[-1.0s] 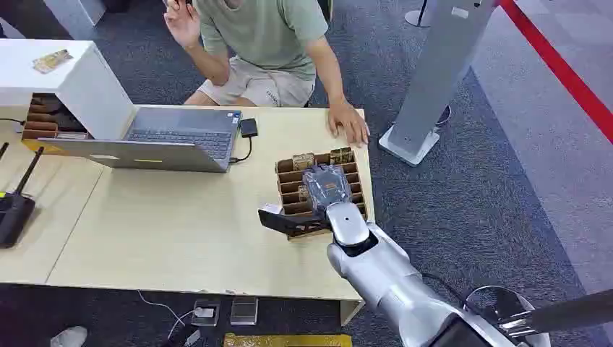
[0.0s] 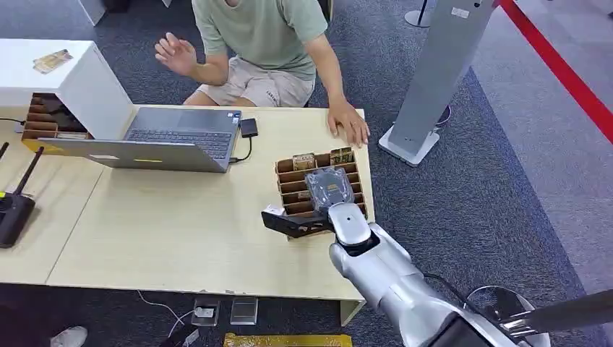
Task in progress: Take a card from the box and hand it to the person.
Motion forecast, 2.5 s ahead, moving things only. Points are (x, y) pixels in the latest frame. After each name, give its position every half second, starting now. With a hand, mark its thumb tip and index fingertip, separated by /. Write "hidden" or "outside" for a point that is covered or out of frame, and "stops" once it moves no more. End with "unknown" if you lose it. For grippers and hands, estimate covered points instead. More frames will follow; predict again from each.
small printed card: (309, 194) (307, 191) (311, 160) (339, 108) (344, 90) (287, 81)
robot hand: (313, 197)/(310, 184) (312, 195)/(308, 181) (321, 167)/(319, 155) (348, 115)/(349, 104) (357, 97)/(356, 84) (341, 135)/(343, 82)
human hand on the left: (185, 43)/(169, 34) (194, 100)/(188, 104) (196, 104)/(183, 112) (196, 104)/(181, 113) (195, 104)/(180, 112) (193, 102)/(182, 107)
human hand on the right: (335, 134)/(351, 142) (335, 134)/(351, 142) (306, 109)/(315, 119) (328, 84)/(312, 120) (344, 63)/(318, 104) (289, 64)/(278, 86)

